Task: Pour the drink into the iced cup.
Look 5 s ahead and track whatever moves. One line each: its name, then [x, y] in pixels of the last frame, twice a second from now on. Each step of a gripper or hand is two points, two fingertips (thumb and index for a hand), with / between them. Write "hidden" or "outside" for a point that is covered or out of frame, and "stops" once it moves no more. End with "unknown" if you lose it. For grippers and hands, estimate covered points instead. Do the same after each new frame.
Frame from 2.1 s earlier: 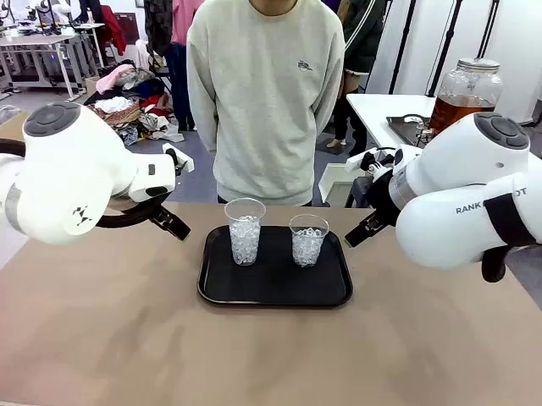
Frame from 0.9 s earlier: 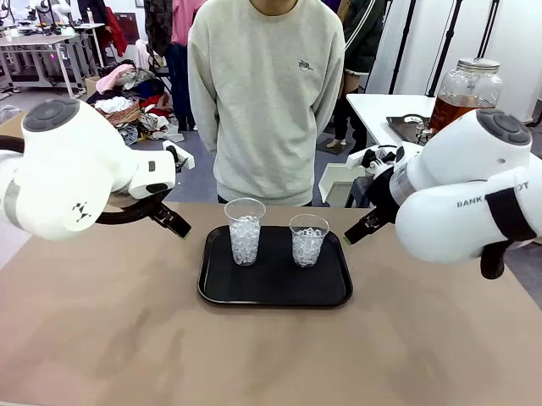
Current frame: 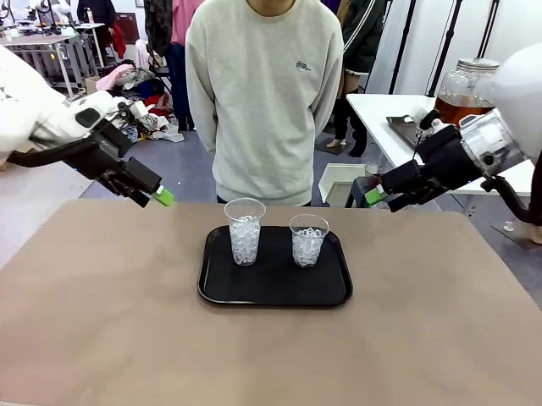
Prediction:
hand on the left: outside outside outside outside [231, 201]/[227, 207] [234, 197]/[230, 203] [236, 191]/[234, 199] [237, 180]/[237, 194] [238, 169]/[240, 189] [241, 166]/[244, 189] [246, 170]/[248, 193]
robot's left gripper: [169, 202]/[148, 202] [161, 206]/[141, 211] [159, 200]/[139, 210] [150, 184]/[136, 207] [151, 178]/[142, 205] stops
robot's right gripper: [390, 209]/[368, 200] [394, 215]/[374, 203] [395, 216]/[375, 200] [396, 208]/[382, 180] [400, 208]/[392, 175] stops

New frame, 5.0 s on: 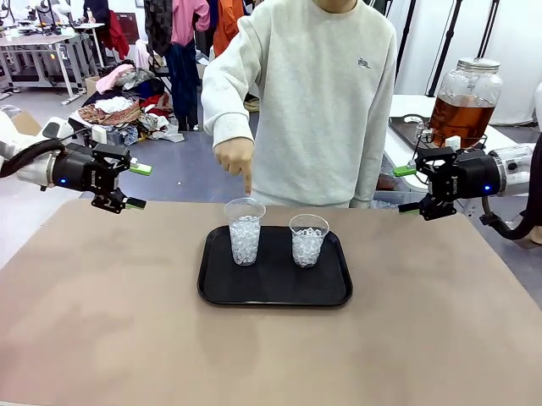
hand on the left: [246, 170]/[248, 193] [244, 170]/[246, 193] [242, 170]/[245, 193] [240, 170]/[243, 194] [238, 167]/[242, 189] [237, 163]/[240, 185] stops
robot's left gripper: [150, 174]/[145, 205] [150, 175]/[145, 205] [150, 195]/[150, 209] [149, 201]/[152, 210] [151, 202]/[156, 204] [171, 220]/[180, 207] [188, 228]/[193, 210] [188, 228]/[193, 210] [192, 236]/[198, 215] [207, 241]/[210, 219] [212, 245]/[214, 223]

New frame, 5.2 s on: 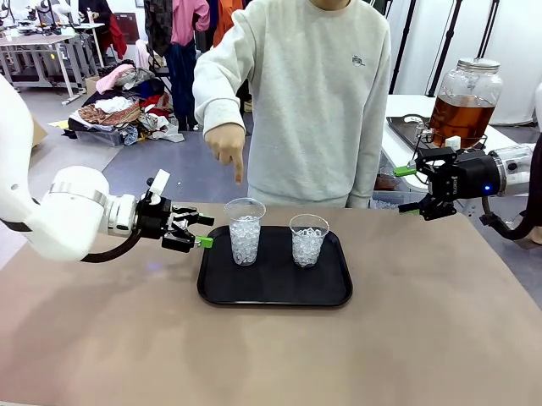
hand on the left: [235, 162]/[239, 184] [236, 164]/[240, 187] [236, 165]/[240, 188] [236, 154]/[236, 170] [239, 147]/[234, 153] [244, 173]/[240, 178] [244, 183]/[238, 188] [246, 187]/[240, 194] [245, 189]/[239, 195] [246, 191]/[240, 198] [246, 193]/[240, 199]
robot's left gripper: [212, 245]/[214, 223] [215, 245]/[218, 224] [223, 241]/[224, 220] [228, 242]/[229, 222] [230, 243]/[231, 223] [234, 245]/[236, 224] [239, 246]/[242, 225] [244, 247]/[247, 226] [247, 248]/[251, 228] [252, 249]/[256, 229] [258, 243]/[259, 231]

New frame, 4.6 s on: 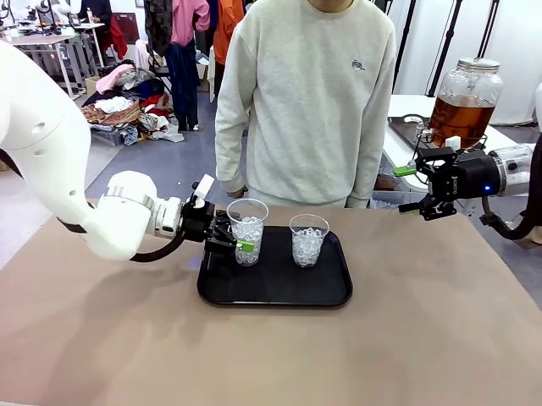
tall clear plastic cup with ice: [247, 233] [250, 232] [250, 211] [258, 185] [263, 170] stops
hand on the left: [246, 192]/[240, 199] [246, 193]/[240, 200] [244, 193]/[239, 200] [245, 176]/[239, 181] [256, 158]/[243, 158] [280, 139]/[253, 129] [293, 131]/[258, 116] [290, 140]/[258, 129] [287, 149]/[258, 141] stops
robot's left gripper: [254, 249]/[257, 229] [259, 242]/[259, 230] [260, 221]/[260, 210] [271, 186]/[270, 177] [274, 179]/[271, 170] stops

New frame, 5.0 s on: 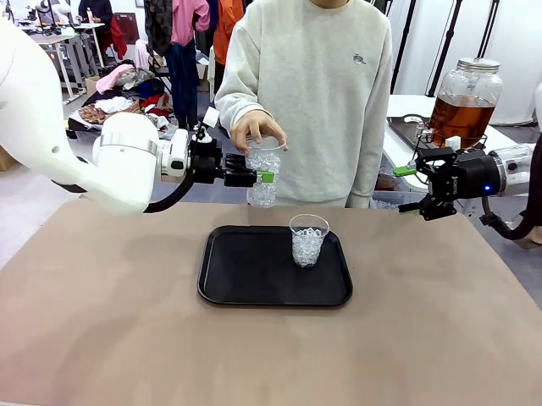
tall clear plastic cup with ice: [263, 171] [262, 167] [259, 165] [259, 161] [260, 160] [312, 150] [363, 144] [389, 155] [401, 156] [405, 154] [406, 153]
hand on the left: [286, 150]/[258, 142] [283, 144]/[256, 136] [281, 141]/[255, 132] [280, 139]/[255, 129] [282, 137]/[258, 131] [330, 126]/[322, 133] [386, 114]/[386, 128] [422, 120]/[426, 121] [428, 123]/[433, 120] [430, 122]/[435, 118] [432, 121]/[437, 114]
hand on the right: outside outside outside outside [343, 210]/[349, 217] [349, 160]/[361, 167] [361, 136]/[379, 140] [385, 149]/[400, 145] [396, 149]/[409, 144] [400, 148]/[412, 143] [401, 149]/[413, 143]
robot's left gripper: [273, 179]/[271, 171] [269, 180]/[266, 168] [237, 186]/[238, 171] [201, 196]/[206, 177] [184, 205]/[192, 184] [182, 211]/[191, 189] stops

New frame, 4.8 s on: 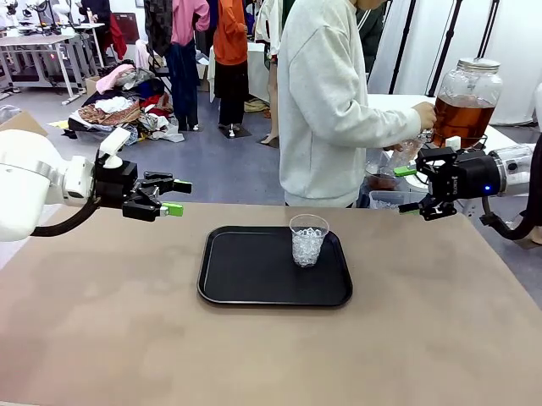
tall clear plastic cup with ice: [406, 153] [406, 153] [407, 153] [407, 153] [407, 153] [408, 153] [408, 153] [406, 152] [396, 154] [401, 137] [411, 118]
hand on the left: [432, 121]/[437, 115] [432, 120]/[437, 112] [432, 119]/[438, 109] [433, 118]/[438, 106] [433, 118]/[438, 106] [433, 118]/[438, 106] [430, 120]/[434, 113] [428, 118]/[432, 110] [424, 116]/[428, 104] [404, 126]/[406, 126] [384, 141]/[382, 152]
hand on the right: [401, 149]/[413, 143] [401, 149]/[414, 143] [401, 148]/[414, 143] [401, 148]/[415, 143] [401, 148]/[415, 143] [401, 148]/[416, 143] [401, 148]/[416, 143] [398, 147]/[414, 143] [387, 147]/[405, 145] [397, 130]/[412, 126] [422, 114]/[432, 108]

